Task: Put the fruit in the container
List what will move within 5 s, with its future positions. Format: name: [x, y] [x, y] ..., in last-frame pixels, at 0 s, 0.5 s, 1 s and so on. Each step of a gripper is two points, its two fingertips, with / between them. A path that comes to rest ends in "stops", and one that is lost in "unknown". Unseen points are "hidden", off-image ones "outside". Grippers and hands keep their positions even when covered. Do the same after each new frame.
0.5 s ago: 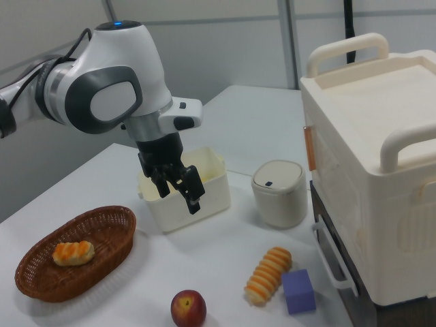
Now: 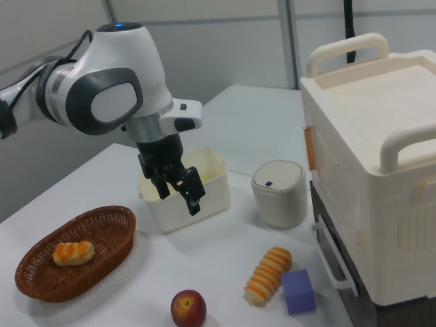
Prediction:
red apple: [188, 309] [188, 309] [188, 309] [188, 310] [187, 313] [186, 315] [185, 319] [185, 323] [189, 314] [190, 259] [182, 191]
gripper: [195, 212]/[168, 198] [196, 218]/[169, 203] [201, 245]/[171, 231] [198, 276]/[168, 262] [212, 302]/[181, 289] [206, 305]/[175, 294] [203, 308]/[172, 297] [209, 324]/[176, 315] outside/[177, 321] [209, 255]/[182, 254] [197, 185]/[173, 186]

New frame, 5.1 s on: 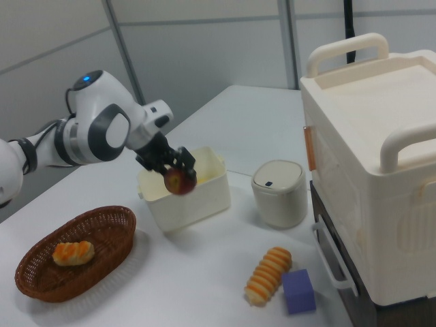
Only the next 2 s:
red apple: [180, 180] hidden hidden hidden [197, 194]
gripper: [193, 176]/[171, 177] [172, 160]/[151, 159] [174, 165]/[150, 162] [183, 167]/[158, 164] [187, 197]/[164, 191]

